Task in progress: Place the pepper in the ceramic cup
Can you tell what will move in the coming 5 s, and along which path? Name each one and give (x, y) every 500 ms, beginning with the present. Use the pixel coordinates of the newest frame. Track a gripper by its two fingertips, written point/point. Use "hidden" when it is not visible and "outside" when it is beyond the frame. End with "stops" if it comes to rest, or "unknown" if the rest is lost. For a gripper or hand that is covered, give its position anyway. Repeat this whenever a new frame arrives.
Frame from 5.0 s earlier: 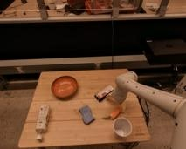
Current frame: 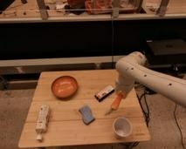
orange pepper: (117, 102) (118, 103) (119, 104) (119, 106) (120, 107) (121, 109) (122, 110) (123, 111) (124, 113) (124, 114) (125, 115)
robot's right gripper: (121, 95)/(119, 94) (122, 97)/(121, 96) (123, 98)/(122, 98) (124, 100)/(123, 99) (126, 103)/(124, 102) (126, 104)/(125, 103) (126, 105)/(125, 104) (127, 106)/(125, 105) (127, 107)/(125, 106) stops

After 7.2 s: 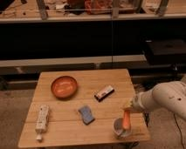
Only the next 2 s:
orange pepper: (126, 119) (125, 116) (125, 113) stops
robot's right gripper: (128, 109)/(127, 108) (127, 106)/(125, 106) (126, 102)/(124, 102) (126, 102)/(122, 102) (130, 103)/(115, 104)

